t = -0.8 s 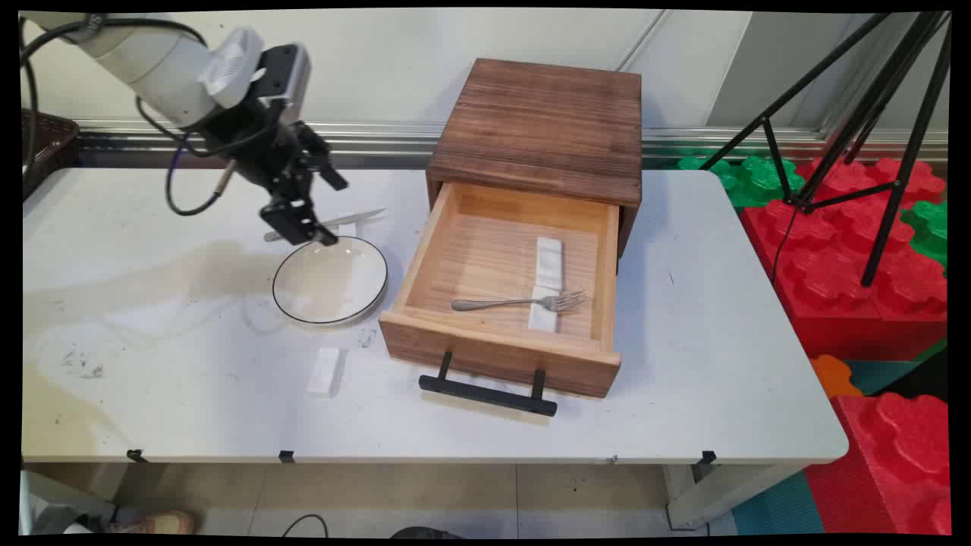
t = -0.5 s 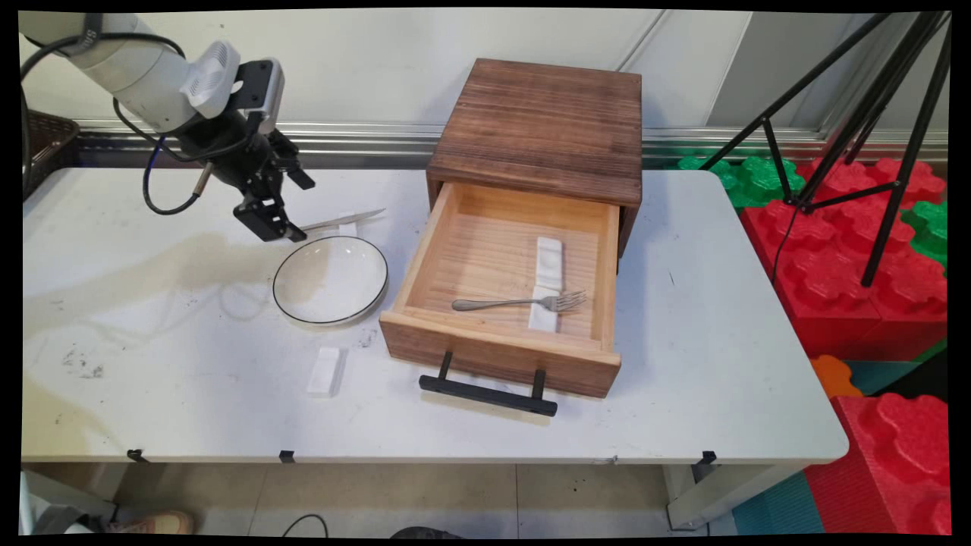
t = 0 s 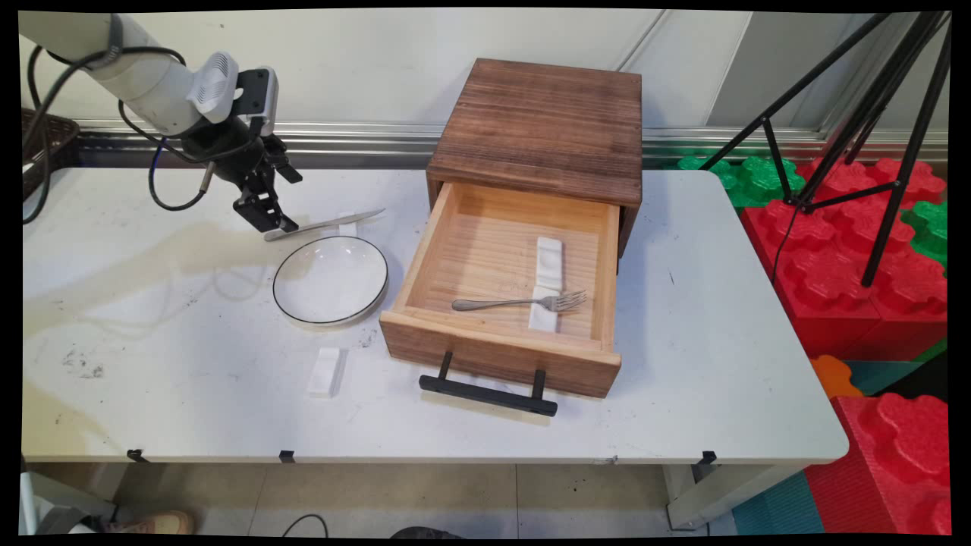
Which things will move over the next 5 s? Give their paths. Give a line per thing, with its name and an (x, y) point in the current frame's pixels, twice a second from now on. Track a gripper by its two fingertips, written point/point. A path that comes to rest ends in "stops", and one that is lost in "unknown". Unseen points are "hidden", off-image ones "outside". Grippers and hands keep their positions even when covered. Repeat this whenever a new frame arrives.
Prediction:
silver table knife: (323, 224) (323, 224) (323, 224) (323, 224) (323, 224) (323, 224) (323, 224) (321, 222) (319, 204) (316, 187) (319, 170)
black robot gripper: (293, 229)/(297, 179) (291, 225)/(293, 178) (299, 229)/(302, 185) (308, 232)/(310, 191) (309, 237)/(311, 196) (311, 239)/(313, 202) (315, 232)/(317, 221) (312, 229)/(314, 220) (310, 212)/(312, 203) (307, 195)/(310, 186) (310, 179)/(313, 170)

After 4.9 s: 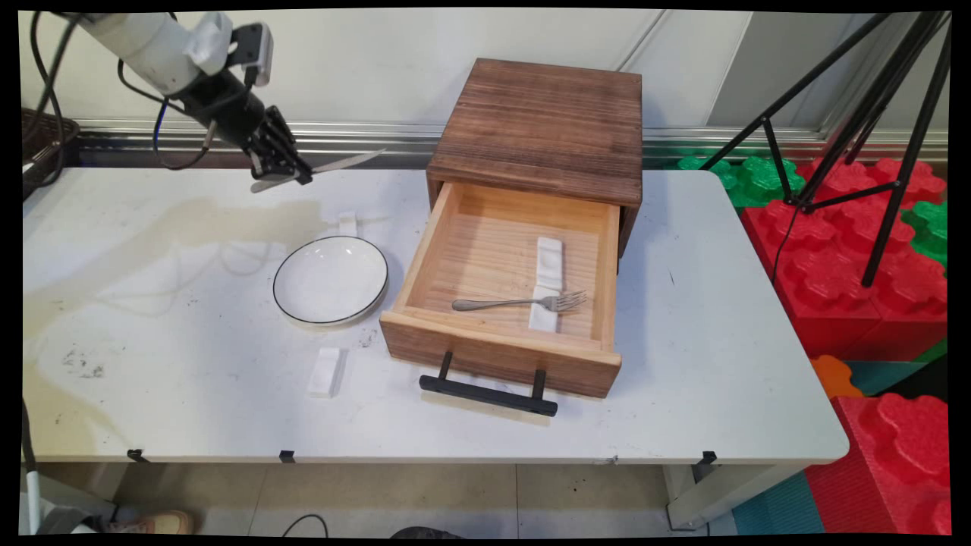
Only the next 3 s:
silver table knife: (314, 171) (348, 160) (400, 168) (461, 185) (501, 202) (524, 224) (529, 244)
black robot gripper: (305, 181)/(308, 171) (341, 169)/(344, 159) (390, 178)/(393, 168) (445, 198)/(448, 188) (484, 215)/(487, 205) (507, 235)/(510, 224) (513, 253)/(516, 243)

